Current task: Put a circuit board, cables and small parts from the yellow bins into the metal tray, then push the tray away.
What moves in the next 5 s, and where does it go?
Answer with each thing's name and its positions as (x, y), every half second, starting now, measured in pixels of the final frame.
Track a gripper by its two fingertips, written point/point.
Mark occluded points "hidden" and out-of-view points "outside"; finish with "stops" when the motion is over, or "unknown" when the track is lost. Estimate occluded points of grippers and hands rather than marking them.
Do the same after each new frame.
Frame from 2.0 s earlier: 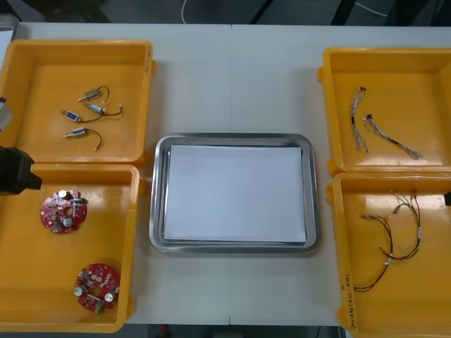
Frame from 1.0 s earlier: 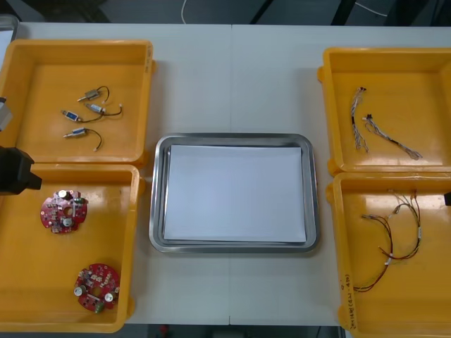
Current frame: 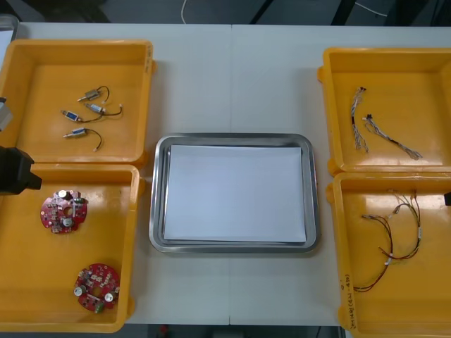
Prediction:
robot's left gripper: (37, 186)/(9, 187) (37, 186)/(9, 187) (37, 186)/(9, 187) (37, 186)/(9, 187) (38, 190)/(10, 192) (37, 197)/(9, 198) (55, 203)/(28, 202) (68, 211)/(42, 209) (78, 218)/(54, 216) (86, 224)/(62, 225) (88, 222)/(64, 224)
robot's right gripper: (446, 201)/outside (446, 201)/outside (446, 201)/outside (446, 201)/outside (446, 201)/outside (449, 198)/outside (450, 214)/outside (437, 207)/outside (421, 217)/(446, 222) (412, 221)/(436, 227) (411, 231)/(434, 237)

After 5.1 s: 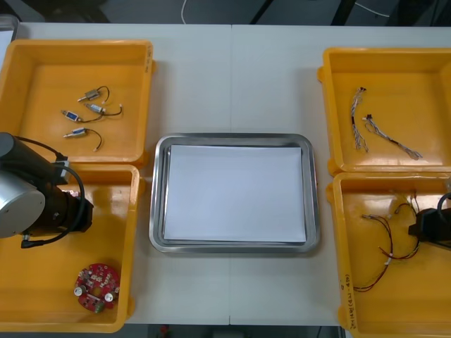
red, black and yellow cable: (406, 227) (406, 227) (406, 227) (413, 229) (437, 231) (441, 217) (445, 203) (447, 196) stops
robot's left gripper: (88, 222)/(64, 224) (90, 224)/(66, 226) (86, 226)/(71, 227) (82, 226)/(77, 226) (75, 224)/(73, 224) (69, 212)/(69, 212) (68, 213)/(67, 213) (78, 212)/(52, 214) (77, 214)/(52, 220) (83, 221)/(58, 228) (89, 216)/(65, 223)
robot's right gripper: (410, 232)/(433, 239) (406, 233)/(429, 239) (416, 236)/(417, 236) (417, 240)/(418, 240) outside outside outside outside outside stops

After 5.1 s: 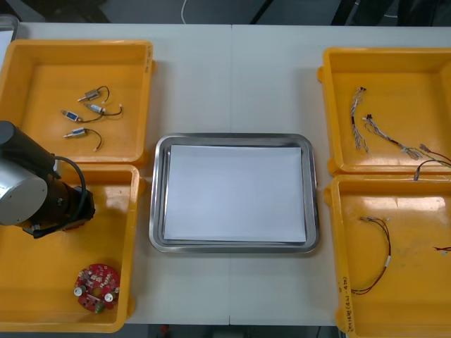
round red circuit board: (68, 210) (76, 209) (80, 209) (78, 210) (84, 195) (117, 189) (167, 196) (192, 205) (193, 210) stops
red, black and yellow cable: (450, 197) (450, 196) (450, 196) (450, 196) (450, 196) (450, 196) (450, 196) (450, 196) (450, 196) (442, 193) (415, 193)
robot's left gripper: (89, 215)/(66, 223) (91, 216)/(68, 224) (83, 218)/(77, 221) (83, 224)/(77, 226) (76, 213)/(68, 214) (118, 199)/(111, 198) (164, 209)/(157, 207) (191, 217)/(185, 215) (190, 222)/(184, 220) (198, 225)/(177, 218) (197, 220)/(174, 213)
robot's right gripper: outside outside outside outside outside outside outside outside outside outside (435, 182)/(435, 182)

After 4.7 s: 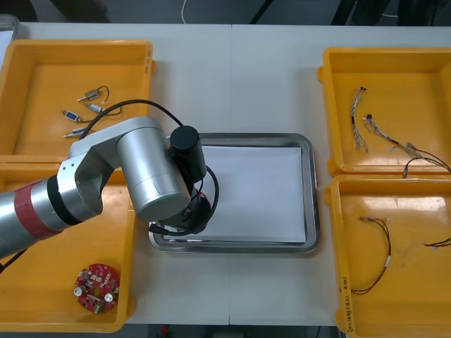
red, black and yellow cable: (438, 192) (399, 194) (359, 197) (319, 199) (302, 199) (288, 204) (275, 212) (268, 212) (262, 213) (258, 215) (257, 214)
robot's left gripper: (198, 225)/(177, 218) (188, 204)/(164, 199) (167, 148)/(141, 149) (114, 118)/(89, 126) (68, 110)/(44, 121) (61, 104)/(38, 116) (73, 96)/(54, 109) (83, 108)/(65, 120) (82, 112)/(65, 125) (82, 117)/(70, 126) (81, 119)/(76, 123)
robot's right gripper: outside (418, 181)/(419, 180) (367, 189)/(368, 188) (325, 186)/(325, 185) (305, 185)/(305, 184) (288, 194)/(288, 193) (274, 199)/(274, 198) (270, 198)/(270, 197) (261, 201)/(261, 201) (262, 210)/(261, 206) (266, 219)/(264, 196)

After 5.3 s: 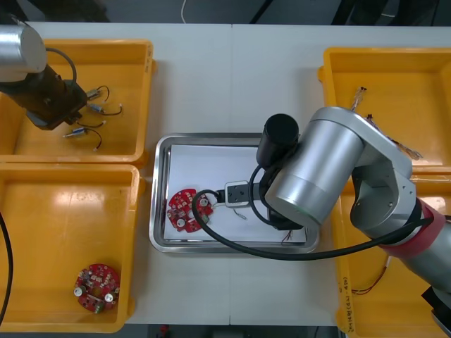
small blue solenoid with wire: (76, 118) (99, 117) (122, 116) (144, 115) (167, 147) (173, 159) (176, 163) (179, 168) stops
robot's left gripper: (79, 118)/(74, 122) (74, 106)/(67, 110) (86, 92)/(78, 96) (150, 115)/(141, 116) (174, 152)/(166, 151) (177, 160)/(170, 160) (181, 168)/(174, 167) (190, 169)/(168, 168) (185, 155)/(161, 156) (141, 122)/(116, 126) (102, 119)/(79, 114)
robot's right gripper: (278, 214)/(276, 190) (290, 172)/(293, 145) (350, 118)/(363, 91) (419, 98)/(441, 76) outside outside outside (447, 119)/outside (420, 129)/(434, 115) (400, 132)/(413, 118) (398, 145)/(411, 133)

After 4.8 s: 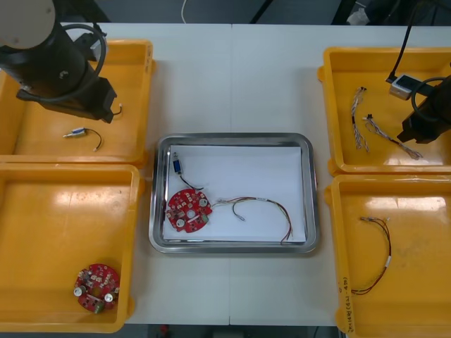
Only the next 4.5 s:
small blue solenoid with wire: (82, 134) (82, 134) (82, 134) (82, 134) (83, 133) (83, 131) (83, 130) (82, 125) (81, 118) (80, 112)
white and black twisted cable: (390, 139) (390, 139) (390, 139) (391, 132) (390, 118) (389, 100) (388, 82) (358, 95) (309, 128) (269, 155)
robot's left gripper: (110, 121)/(86, 116) (96, 123)/(75, 116) (87, 129)/(71, 119) (79, 127)/(69, 112) (79, 136)/(68, 122) (86, 140)/(74, 127) (86, 132)/(82, 127) (86, 137)/(82, 132) (86, 125)/(82, 120) (84, 114)/(79, 109)
robot's right gripper: (399, 139)/(412, 126) (392, 152)/(404, 140) (392, 151)/(402, 140) (397, 144)/(397, 143) (405, 129)/(406, 128) (418, 116)/(418, 116) (411, 81)/(411, 80) (360, 87)/(360, 86) (306, 127)/(306, 126) (274, 155)/(273, 154)

